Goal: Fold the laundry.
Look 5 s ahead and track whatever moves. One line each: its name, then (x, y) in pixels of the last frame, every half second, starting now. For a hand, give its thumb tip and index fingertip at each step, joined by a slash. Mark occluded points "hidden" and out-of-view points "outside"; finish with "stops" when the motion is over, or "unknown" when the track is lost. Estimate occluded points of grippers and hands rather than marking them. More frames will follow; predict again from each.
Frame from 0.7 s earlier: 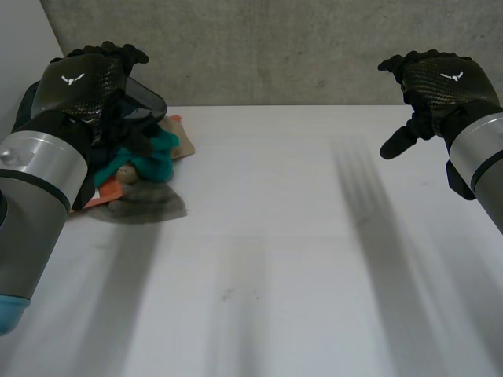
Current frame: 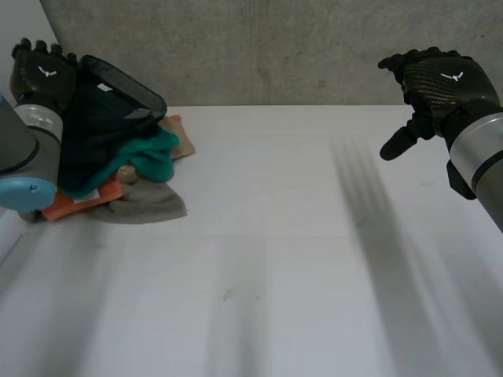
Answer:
dark navy shorts: (96, 122) (151, 153) (207, 185) (240, 205) (244, 196) (273, 203) (276, 228) (269, 234) (268, 228) (260, 203) (277, 186)
left robot hand: (72, 112)/(72, 57) (126, 133)/(135, 67) (180, 154)/(199, 77) (205, 184)/(226, 117) (192, 195)/(206, 165) (206, 155)/(218, 131) (188, 182)/(209, 138) (171, 230)/(195, 184) (176, 240)/(194, 213) (170, 186)/(183, 165) (167, 145)/(179, 124)
right robot hand: (385, 156)/(380, 65) (385, 173)/(372, 89) (386, 191)/(364, 112) (352, 222)/(329, 162) (300, 229)/(286, 201) (353, 150)/(340, 126) (366, 181)/(351, 131) (358, 290)/(337, 221) (338, 323)/(319, 264) (341, 236)/(326, 200) (384, 156)/(370, 133)

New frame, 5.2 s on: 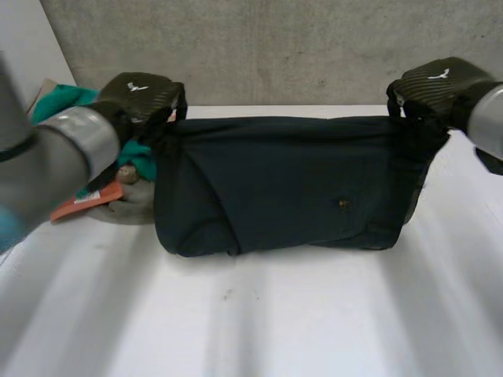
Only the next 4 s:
dark navy shorts: (291, 184) (296, 70) (289, 167) (290, 188) (291, 208) (316, 218) (341, 227) (318, 236) (310, 238)
left robot hand: (169, 137)/(182, 116) outside (216, 207)/(227, 177) (226, 184)/(237, 154) (236, 161)/(246, 130) (224, 174)/(240, 122) (212, 186)/(233, 113) (212, 174)/(231, 89) (278, 226)/(287, 150)
right robot hand: (409, 132)/(394, 112) outside (359, 176)/(346, 151) (364, 175)/(350, 141) (369, 173)/(354, 131) (410, 188)/(395, 153) (452, 203)/(435, 175) (294, 253)/(272, 221) (339, 243)/(316, 184)

